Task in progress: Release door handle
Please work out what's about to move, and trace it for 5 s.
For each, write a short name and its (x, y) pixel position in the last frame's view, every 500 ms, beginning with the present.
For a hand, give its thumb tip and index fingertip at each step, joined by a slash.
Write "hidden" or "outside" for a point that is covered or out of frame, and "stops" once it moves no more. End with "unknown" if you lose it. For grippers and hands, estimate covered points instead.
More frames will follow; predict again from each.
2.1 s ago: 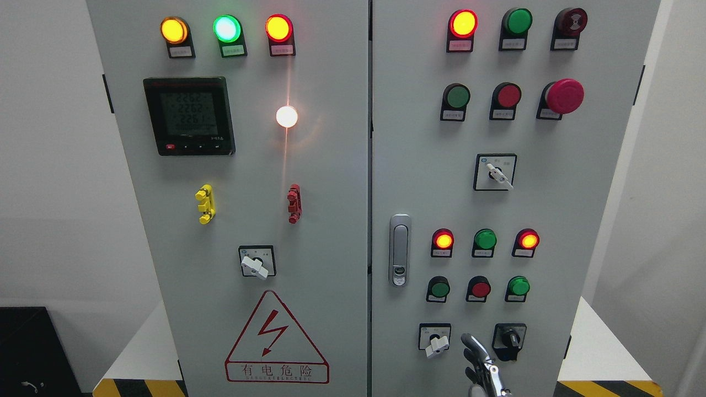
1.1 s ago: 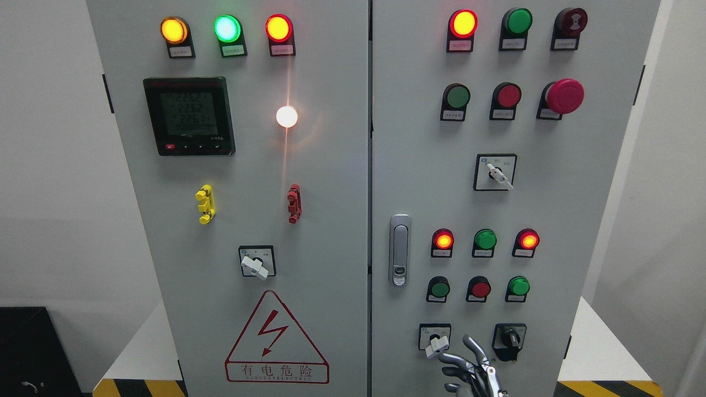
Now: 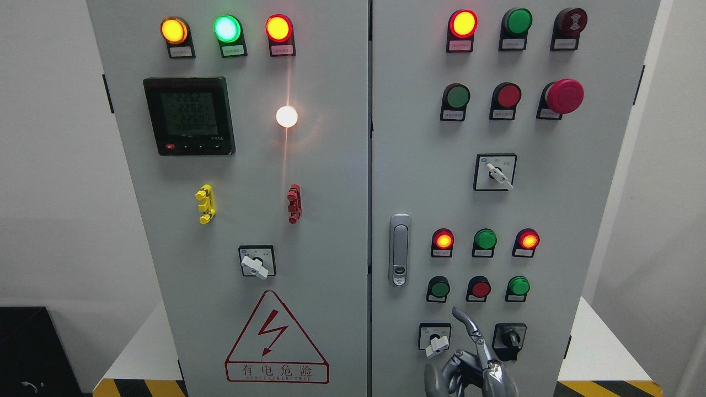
robot hand: (429, 366)/(455, 310) (422, 365)/(448, 307) (415, 364)/(442, 304) (406, 359)/(431, 298) (396, 351)/(417, 290) (385, 343)/(404, 282) (380, 337)/(399, 277) (380, 333)/(399, 274) (382, 329)/(399, 270) stops

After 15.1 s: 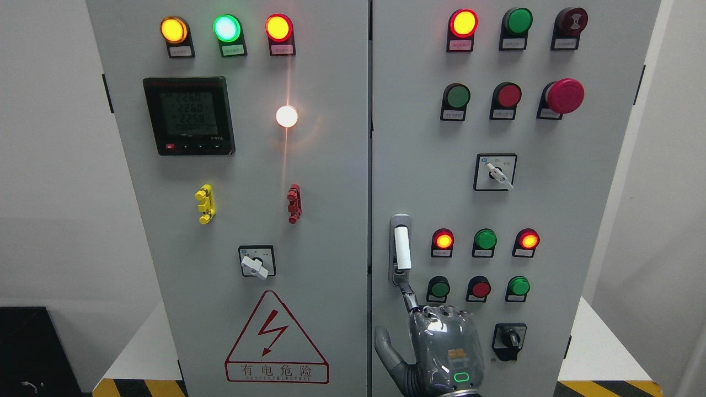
robot hand: (379, 328)/(398, 278) (381, 326)/(398, 284) (383, 326)/(399, 296) (385, 335)/(400, 317) (387, 355)/(407, 353) (384, 357)/(415, 369) (382, 333)/(422, 354) (386, 306)/(426, 328) (389, 284)/(428, 306) (390, 271)/(427, 294) (389, 266)/(426, 288)

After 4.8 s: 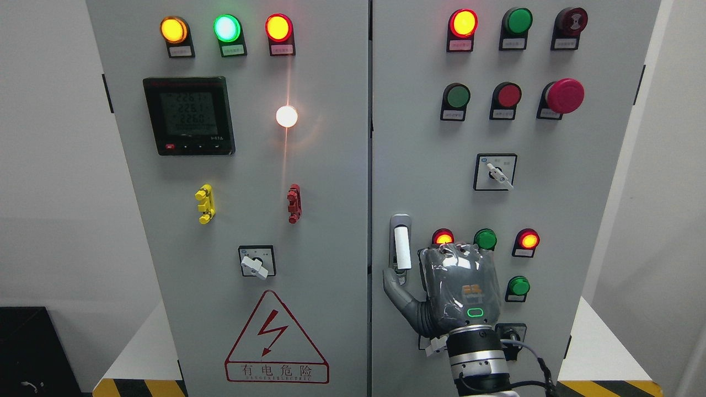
robot hand: (388, 268)/(426, 290) (390, 264)/(426, 285) (391, 262)/(427, 283) (392, 261)/(427, 283) (394, 261)/(429, 283) (396, 260)/(431, 282) (398, 259)/(433, 282) (399, 259)/(435, 282) stops

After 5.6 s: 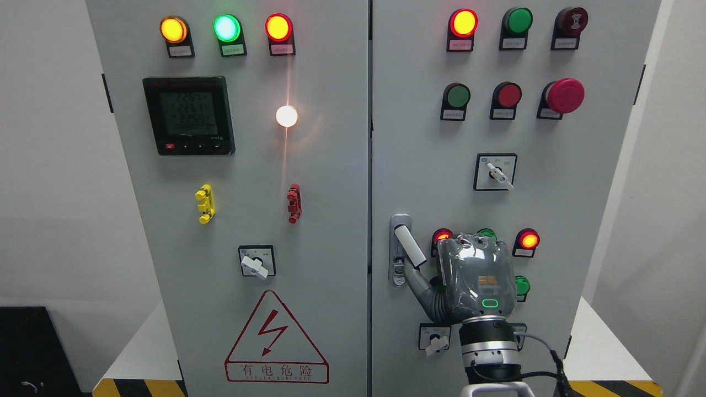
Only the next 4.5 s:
robot hand: (407, 258)/(442, 280) (409, 257)/(444, 279) (412, 256)/(446, 279) (414, 254)/(448, 278) (417, 253)/(451, 277) (419, 253)/(453, 276) (420, 252)/(455, 276) stops

